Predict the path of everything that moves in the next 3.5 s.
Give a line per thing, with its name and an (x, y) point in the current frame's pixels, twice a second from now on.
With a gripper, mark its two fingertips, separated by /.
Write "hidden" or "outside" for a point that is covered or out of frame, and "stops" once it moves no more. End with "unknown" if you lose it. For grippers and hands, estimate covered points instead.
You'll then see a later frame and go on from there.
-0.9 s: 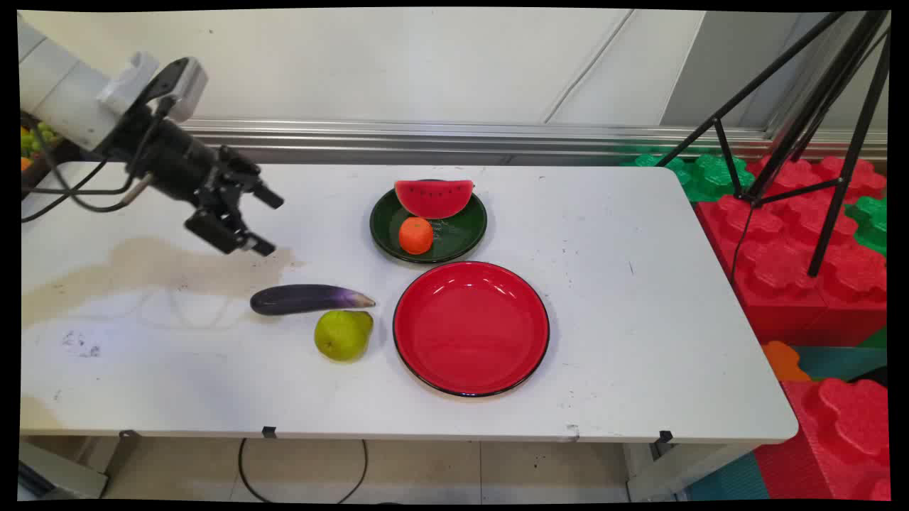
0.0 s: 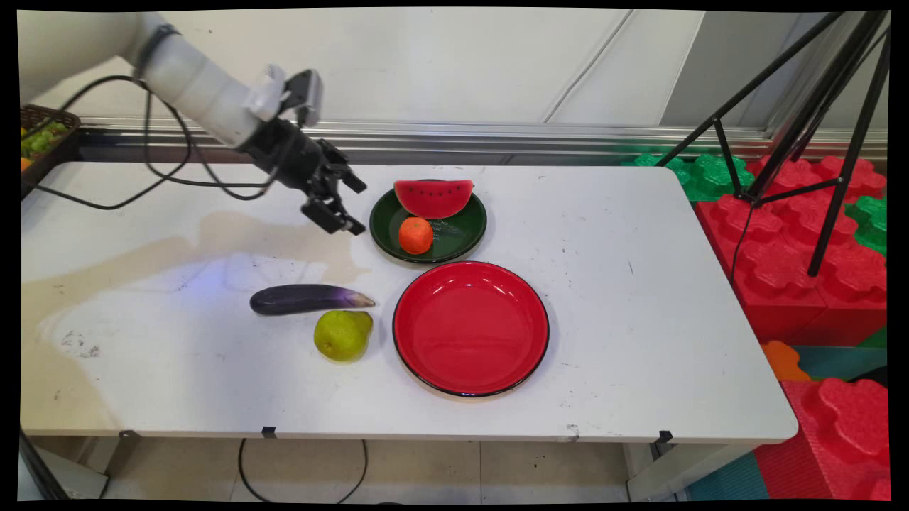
orange fruit: (416, 236) (416, 236) (416, 236) (416, 234) (416, 229) (407, 218) (364, 219) (322, 237)
robot gripper: (361, 230)/(365, 187) (378, 235)/(385, 197) (406, 244)/(408, 212) (420, 245)/(419, 217) (421, 238)/(418, 213) (412, 228)/(407, 203) (366, 230)/(366, 204) (325, 250)/(327, 224)

